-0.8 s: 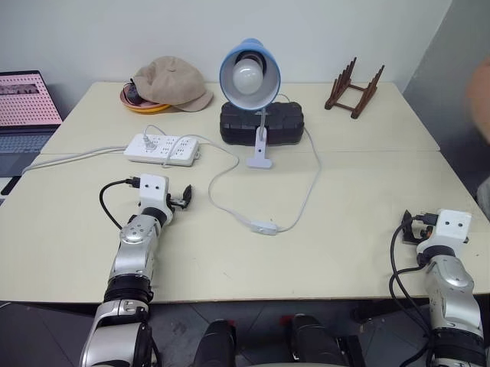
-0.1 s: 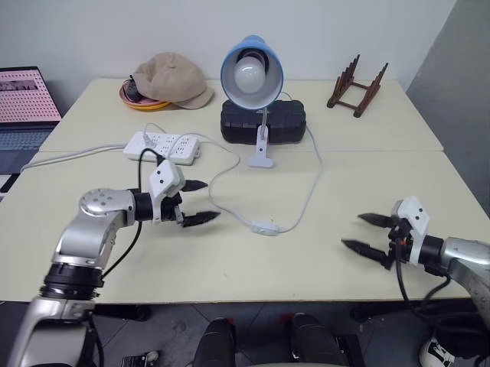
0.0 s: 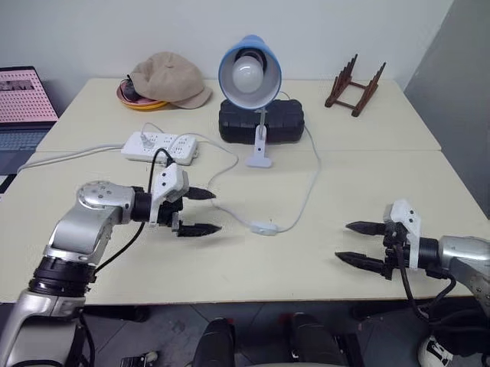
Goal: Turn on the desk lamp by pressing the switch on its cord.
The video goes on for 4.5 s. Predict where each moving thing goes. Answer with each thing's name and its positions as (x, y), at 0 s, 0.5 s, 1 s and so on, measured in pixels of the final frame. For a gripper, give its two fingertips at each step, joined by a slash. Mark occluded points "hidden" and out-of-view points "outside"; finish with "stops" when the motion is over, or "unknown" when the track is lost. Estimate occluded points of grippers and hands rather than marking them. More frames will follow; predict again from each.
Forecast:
white inline cord switch: (264, 228) (264, 228) (264, 228) (265, 226) (275, 201) (285, 191) (287, 196) (288, 195) stops
left gripper: (217, 196)/(222, 228) (224, 202)/(226, 236) (227, 206)/(228, 242) (226, 209)/(228, 245) (241, 205)/(249, 230) (276, 198)/(281, 207) (290, 196)/(291, 198) (284, 196)/(286, 198) (277, 195)/(281, 198) (271, 194)/(275, 197)
right gripper: (345, 226)/(335, 254) (303, 216)/(294, 245) (278, 215)/(272, 241) (273, 222)/(268, 237) (284, 205)/(278, 213) (293, 198)/(287, 205) (296, 204)/(290, 210) (296, 203)/(291, 210) (297, 201)/(291, 208) (297, 198)/(292, 205)

